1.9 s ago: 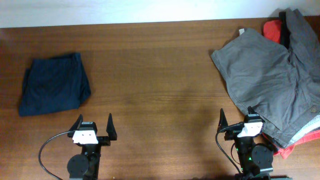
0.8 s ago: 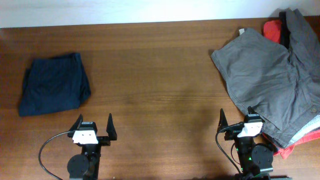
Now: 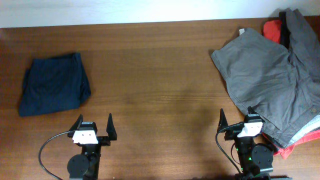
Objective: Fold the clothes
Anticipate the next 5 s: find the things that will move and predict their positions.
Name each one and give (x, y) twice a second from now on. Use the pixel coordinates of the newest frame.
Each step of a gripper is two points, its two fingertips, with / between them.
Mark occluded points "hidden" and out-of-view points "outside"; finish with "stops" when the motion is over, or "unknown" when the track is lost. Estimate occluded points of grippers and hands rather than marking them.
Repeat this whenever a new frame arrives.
gray shorts: (277, 78) (277, 78) (277, 78) (277, 78) (277, 78) (277, 78) (277, 78) (277, 78) (260, 72) (236, 74) (231, 75)
black garment: (289, 80) (289, 80) (289, 80) (289, 80) (289, 80) (289, 80) (289, 80) (289, 80) (281, 81) (275, 81) (274, 81)
red garment: (287, 95) (287, 95) (287, 95) (287, 95) (287, 95) (287, 95) (287, 95) (287, 95) (275, 94) (266, 94) (265, 94)
robot's left gripper: (83, 115)/(110, 114) (83, 115)/(110, 114) (83, 115)/(110, 114) (85, 114)/(112, 114) (82, 105)/(109, 104) (91, 101)/(116, 99) (96, 103)/(120, 101) (96, 103)/(120, 101) (96, 100)/(120, 98) (101, 99)/(124, 98) (150, 107)/(170, 109)
robot's right gripper: (222, 109)/(248, 107) (222, 109)/(248, 107) (222, 109)/(248, 107) (224, 111)/(250, 109) (228, 93)/(257, 92) (215, 76)/(239, 75) (219, 85)/(233, 86) (229, 85)/(230, 85) (205, 52)/(205, 52) (204, 63)/(231, 61) (260, 77)/(285, 89)

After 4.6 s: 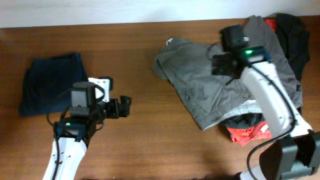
gray shorts: (231, 75) (231, 75) (231, 75) (231, 75) (214, 70) (167, 75) (154, 77) (153, 78) (151, 78) (146, 80) (141, 82)
black garment: (274, 81) (274, 81) (274, 81) (274, 81) (271, 82) (265, 83) (264, 84) (273, 84) (281, 85) (284, 85) (288, 85)
red garment: (265, 94) (265, 94) (265, 94) (265, 94) (264, 94) (262, 93) (262, 93) (272, 93) (282, 93) (286, 94) (290, 94)
robot's left gripper: (107, 99)/(130, 99) (161, 109)/(181, 111) (193, 129)/(210, 128) (203, 124)/(208, 124) (171, 107)/(171, 107) (108, 98)/(118, 87) (160, 108)/(173, 106) (181, 119)/(193, 119) (157, 141)/(164, 136) (121, 125)/(125, 118) (119, 131)/(124, 125)
robot's right gripper: (219, 67)/(246, 69) (265, 78)/(290, 92) (268, 78)/(293, 93) (267, 78)/(292, 93) (267, 78)/(291, 93) (259, 76)/(283, 88) (232, 87)/(243, 92) (228, 98)/(239, 102) (265, 110)/(279, 121) (244, 84)/(260, 95) (217, 85)/(234, 92)

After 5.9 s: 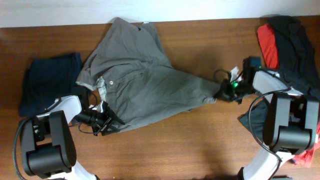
gray shorts: (141, 82) (145, 82) (146, 87) (146, 91) (146, 91) (146, 91) (147, 91) stops
robot's left gripper: (119, 130)/(124, 124) (119, 130)/(125, 124) (112, 141)/(115, 139) (92, 126)/(97, 122) (114, 121)/(121, 119) (120, 127)/(128, 125) (120, 129)/(128, 127) (120, 129)/(128, 127) (120, 130)/(128, 128) (120, 130)/(128, 128) (117, 134)/(128, 132)
robot's right gripper: (215, 97)/(215, 97) (223, 74)/(224, 74) (228, 100)/(232, 99) (218, 87)/(231, 88) (200, 105)/(211, 108) (197, 98)/(197, 98) (211, 90)/(224, 96) (196, 111)/(200, 112) (205, 85)/(205, 85) (220, 103)/(235, 105) (212, 121)/(226, 124)

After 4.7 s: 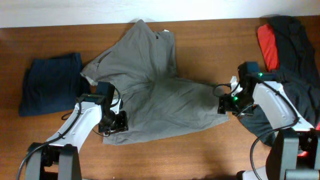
gray shorts: (149, 90) (149, 90) (149, 92) (153, 94) (155, 95) (155, 95) (160, 103) (162, 106) stops
robot's left gripper: (119, 131)/(128, 129) (117, 134)/(128, 131) (111, 135)/(119, 133) (101, 118)/(109, 114) (122, 87)/(131, 85) (123, 108)/(132, 105) (119, 116)/(130, 113) (117, 86)/(127, 84) (117, 78)/(126, 76) (118, 73)/(127, 71) (119, 63)/(127, 61)
robot's right gripper: (218, 112)/(234, 115) (215, 123)/(216, 123) (213, 142)/(213, 142) (221, 137)/(223, 138) (215, 92)/(224, 93) (203, 98)/(211, 100) (212, 137)/(219, 139) (211, 90)/(225, 93) (211, 86)/(225, 89) (207, 74)/(224, 76) (197, 64)/(211, 66)

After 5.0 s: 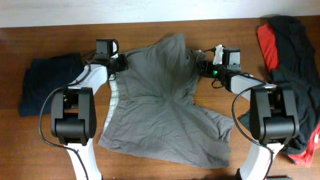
gray shorts: (162, 106) (162, 106) (163, 105) (168, 103) (170, 102) (170, 102) (172, 102) (174, 102) (169, 103) (159, 104) (150, 104)
robot's left gripper: (119, 63)/(127, 61) (118, 74)/(127, 72) (119, 77)/(129, 74) (120, 76)/(130, 73) (119, 75)/(130, 72) (117, 84)/(130, 79) (125, 95)/(137, 93) (134, 97)/(139, 96) (126, 99)/(126, 99) (103, 105)/(103, 105) (100, 104)/(100, 104)
robot's right gripper: (197, 64)/(211, 66) (197, 59)/(207, 61) (202, 58)/(202, 58) (237, 57)/(238, 57) (236, 73)/(244, 76) (230, 87)/(239, 90) (227, 95)/(236, 99) (227, 99)/(236, 103) (229, 108)/(240, 112) (228, 112)/(238, 116) (210, 84)/(221, 88)

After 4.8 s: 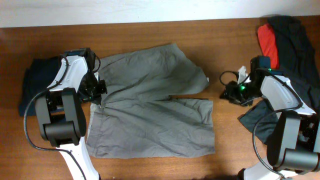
robot's left gripper: (100, 104)/(100, 104) (100, 103)/(100, 103) (100, 103)/(100, 103) (100, 103)/(100, 103) (100, 103)/(100, 103) (100, 103)/(100, 102) (109, 99)/(109, 99) (100, 101)/(101, 101) (100, 101)/(101, 101) (90, 94)/(98, 92) (83, 108)/(93, 105)
robot's right gripper: (220, 96)/(228, 99) (199, 72)/(209, 76) (187, 73)/(188, 74) (212, 29)/(214, 29) (206, 81)/(215, 84) (192, 77)/(195, 78) (211, 47)/(212, 47) (250, 69)/(253, 70) (225, 66)/(231, 68) (233, 87)/(240, 90) (220, 123)/(235, 128)

